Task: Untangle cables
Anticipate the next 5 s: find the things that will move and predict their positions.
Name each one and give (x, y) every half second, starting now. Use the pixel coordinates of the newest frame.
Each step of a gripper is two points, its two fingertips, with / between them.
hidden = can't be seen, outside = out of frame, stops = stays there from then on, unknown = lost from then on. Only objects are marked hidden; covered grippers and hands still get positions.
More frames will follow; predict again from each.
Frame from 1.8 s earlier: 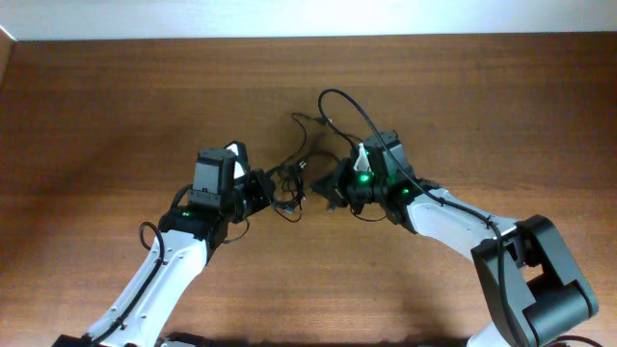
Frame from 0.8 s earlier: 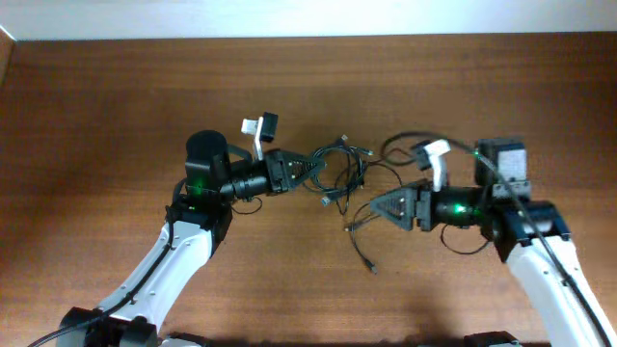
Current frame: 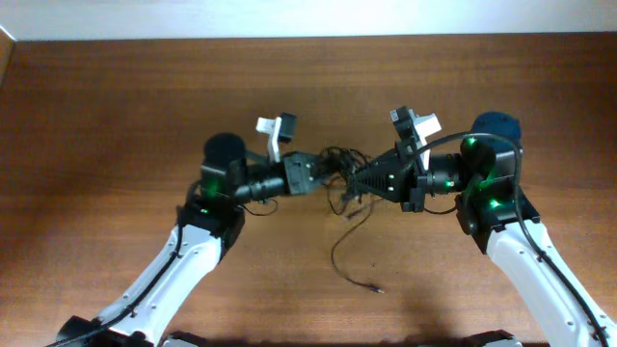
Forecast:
thick black USB cable: (343, 173) (335, 191) (330, 182) (293, 151) (295, 163) (296, 176) (297, 182) (293, 177) (289, 156) (299, 163) (307, 176)
thin black USB cable: (349, 222) (339, 231) (338, 227) (327, 213) (326, 218) (324, 223) (323, 227) (323, 219) (319, 192) (321, 195) (322, 203)
robot's left gripper: (341, 166)/(342, 166) (312, 160)/(309, 197) (310, 164)/(310, 164) (273, 138)/(273, 138) (314, 149)/(314, 149) (255, 171)/(255, 171) (263, 196)/(263, 196) (265, 197)/(265, 197) (262, 154)/(262, 154) (288, 165)/(288, 165) (296, 174)/(296, 174)
robot's right gripper: (349, 179)/(349, 178) (342, 176)/(341, 175) (339, 161)/(339, 161) (345, 172)/(358, 166) (341, 160)/(342, 160) (370, 197)/(372, 196) (306, 202)/(324, 183) (289, 173)/(289, 173) (345, 192)/(357, 183) (304, 218)/(318, 200) (286, 214)/(286, 213)

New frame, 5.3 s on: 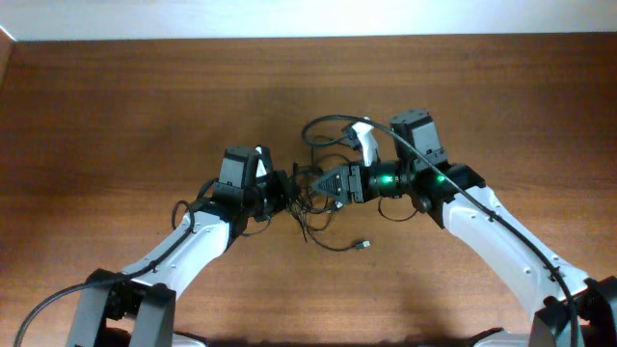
thick black USB cable: (310, 188) (304, 183) (280, 142) (286, 125) (307, 184) (307, 190) (311, 195) (314, 200) (322, 200) (322, 194) (312, 194)
thin black USB cable: (320, 212) (318, 208) (307, 187) (298, 199) (314, 226) (315, 229) (317, 239) (320, 249) (320, 253) stops
robot's left gripper: (299, 189)/(299, 189) (296, 193)/(296, 193) (225, 124)/(225, 124) (272, 112)/(272, 112) (279, 173)/(279, 173) (283, 178)/(283, 175) (265, 202)/(287, 183) (308, 202)/(313, 202) (301, 203)/(302, 203) (294, 181)/(295, 181) (302, 192)/(303, 192)
robot's right gripper: (313, 185)/(324, 181) (297, 194)/(297, 194) (363, 182)/(364, 182) (324, 200)/(359, 181) (321, 203)/(357, 201) (304, 191)/(309, 184) (326, 182)/(326, 182) (321, 207)/(321, 207) (343, 198)/(352, 197) (333, 212)/(367, 210) (362, 200)/(363, 200)

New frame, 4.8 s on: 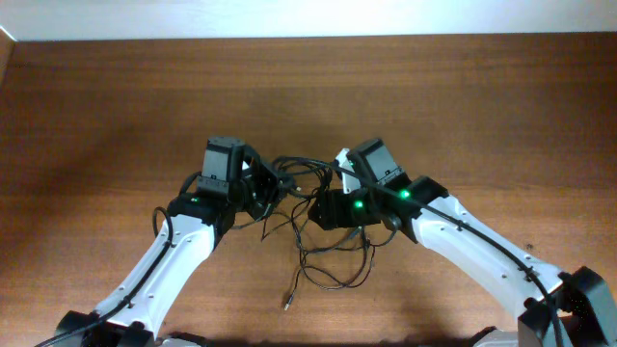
thick black USB cable: (307, 185) (319, 208) (322, 210) (324, 213) (313, 207) (313, 204) (310, 204) (323, 182) (335, 159) (291, 168) (322, 170)
thin black USB cable: (322, 254) (323, 258) (316, 262) (308, 266) (282, 251) (272, 266) (272, 264) (289, 260) (305, 255) (297, 258) (301, 246)
robot's left gripper: (292, 181)/(292, 180) (295, 200)/(296, 200) (282, 180)/(313, 168) (323, 262)/(329, 248) (264, 191)/(264, 191) (268, 195)/(293, 169) (254, 201)/(254, 201) (293, 164)/(293, 164) (327, 156)/(327, 156) (230, 151)/(230, 151) (285, 130)/(285, 130)
robot's right gripper: (311, 216)/(336, 213) (408, 201)/(408, 201) (427, 195)/(466, 215) (425, 198)/(465, 217) (425, 208)/(465, 226) (425, 205)/(465, 222) (426, 209)/(467, 227) (350, 193)/(365, 195) (365, 164)/(365, 164) (416, 194)/(419, 195) (362, 192)/(375, 181)

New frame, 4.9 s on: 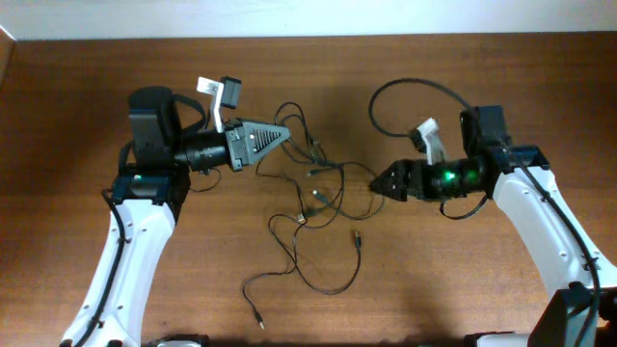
thick black USB cable: (323, 166) (316, 185) (357, 214) (337, 199) (243, 154) (179, 185) (215, 183) (222, 182) (222, 180) (230, 184) (237, 168)
thin black USB cable: (301, 246) (301, 249) (308, 262) (307, 259) (324, 240) (421, 209) (408, 216) (405, 215) (555, 157) hidden hidden
robot's left gripper: (286, 131)/(286, 131) (286, 139)/(286, 139) (278, 181)/(309, 172) (314, 184)/(318, 185) (166, 122)/(166, 122) (174, 154)/(174, 154) (258, 192)/(262, 191) (242, 204)/(273, 190) (239, 211)/(275, 194) (223, 209)/(262, 192) (286, 110)/(286, 110)
robot's right gripper: (372, 186)/(398, 188) (315, 185)/(315, 184) (323, 169)/(323, 169) (328, 165)/(328, 165) (468, 190)/(469, 190) (484, 187)/(484, 187) (379, 206)/(408, 207) (402, 199)/(418, 200) outside outside (539, 105)/(575, 138)

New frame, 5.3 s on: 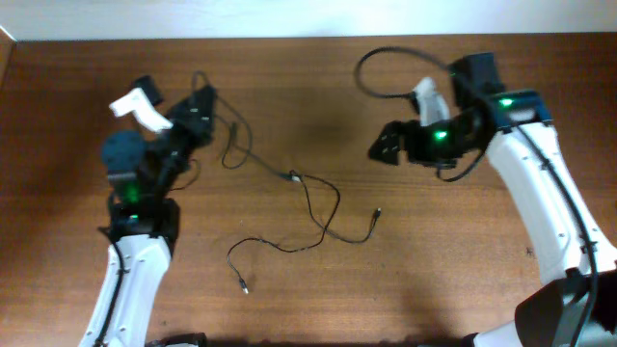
thick black USB cable: (237, 137) (217, 150) (196, 163) (214, 167) (258, 164) (395, 188) (366, 198) (346, 204) (347, 202) (350, 200) (339, 204)
thin black USB cable: (307, 227) (295, 230) (284, 232) (362, 203) (499, 152) (590, 118) stops
robot's left gripper: (216, 88)/(216, 88) (151, 221)/(155, 213) (154, 220)/(154, 220) (158, 235)/(158, 235) (164, 242)/(164, 242) (359, 169)/(359, 169) (230, 188)/(265, 160) (251, 229)/(288, 231) (251, 268)/(291, 251) (275, 241)/(310, 230) (210, 175)/(235, 150)
robot's right gripper: (373, 153)/(410, 157) (317, 257)/(337, 221) (301, 247)/(318, 208) (353, 154)/(353, 154) (603, 106)/(604, 106) (566, 26)/(612, 42) (383, 138)/(425, 133) (383, 180)/(423, 175) (383, 195)/(422, 193) (381, 190)/(421, 188) (324, 225)/(359, 213)

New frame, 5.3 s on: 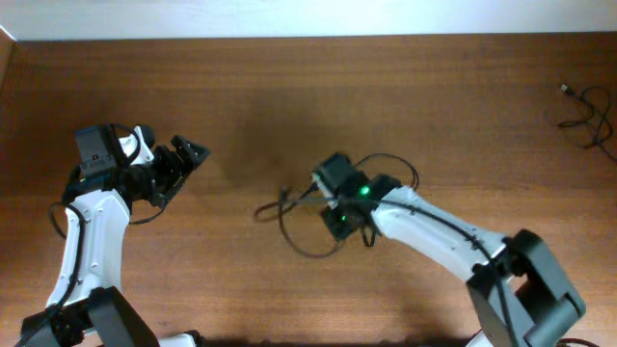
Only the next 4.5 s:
thick black USB cable: (333, 207) (371, 199) (429, 154) (501, 121) stops
robot's right gripper: (336, 217)/(336, 217) (383, 194)/(424, 184) (467, 136)/(467, 137) (513, 111)/(557, 121) (549, 169)/(610, 205) (529, 223)/(589, 257) (485, 226)/(539, 235) (444, 212)/(496, 200) (459, 205)/(507, 212) (460, 205)/(508, 212)

